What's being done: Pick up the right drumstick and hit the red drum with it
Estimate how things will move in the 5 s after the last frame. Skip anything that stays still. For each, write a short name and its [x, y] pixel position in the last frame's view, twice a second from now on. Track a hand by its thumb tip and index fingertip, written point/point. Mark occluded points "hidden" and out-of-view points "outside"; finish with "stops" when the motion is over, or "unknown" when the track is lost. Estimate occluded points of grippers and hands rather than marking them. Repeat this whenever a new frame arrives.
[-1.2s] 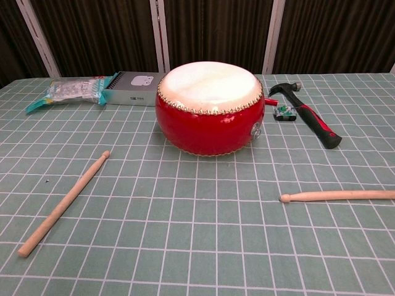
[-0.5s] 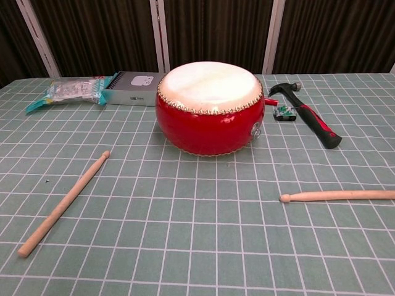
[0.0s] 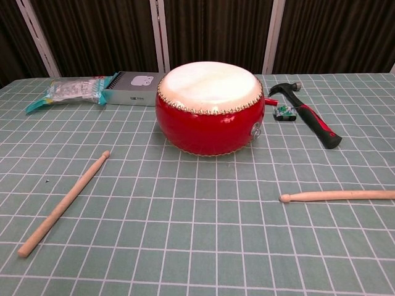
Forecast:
wooden drumstick: [349, 195] [349, 195] [349, 195] [349, 195] [349, 195] [346, 174] [366, 100] [357, 39] [306, 44] [296, 10] [273, 43]
five-fingered robot hand: outside outside [387, 193]/[379, 169] [386, 199]/[380, 182] [383, 199]/[380, 187] [383, 180]/[383, 171] outside outside [327, 54]/[331, 41] [318, 16]/[320, 8] [302, 53]/[306, 41]

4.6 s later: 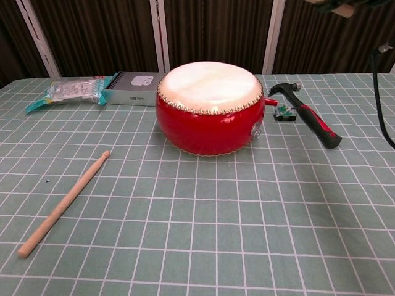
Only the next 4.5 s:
wooden drumstick: [296, 0] [267, 54] hidden hidden hidden [283, 61] [342, 46] [383, 114] [369, 171] [363, 186]
five-fingered robot hand: [315, 7]/[317, 0] [298, 64]/[304, 52] outside outside outside [322, 61]/[320, 48] [351, 26]/[354, 10] outside outside outside

